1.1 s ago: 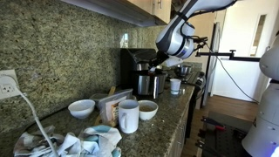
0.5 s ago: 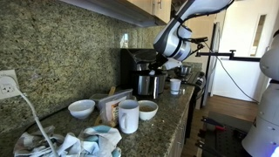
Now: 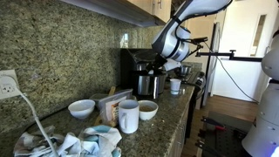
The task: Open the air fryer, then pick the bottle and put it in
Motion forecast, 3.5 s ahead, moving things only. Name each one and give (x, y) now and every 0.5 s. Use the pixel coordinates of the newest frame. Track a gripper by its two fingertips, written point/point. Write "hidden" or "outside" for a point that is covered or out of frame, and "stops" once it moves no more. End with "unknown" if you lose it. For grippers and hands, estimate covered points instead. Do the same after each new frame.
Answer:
gripper: (155, 70)/(147, 73) (154, 68)/(146, 71) (150, 66)/(142, 69) (160, 60)/(153, 64) (169, 50)/(162, 53) (168, 47)/(160, 48) (178, 60)/(170, 62) (179, 63)/(171, 65)

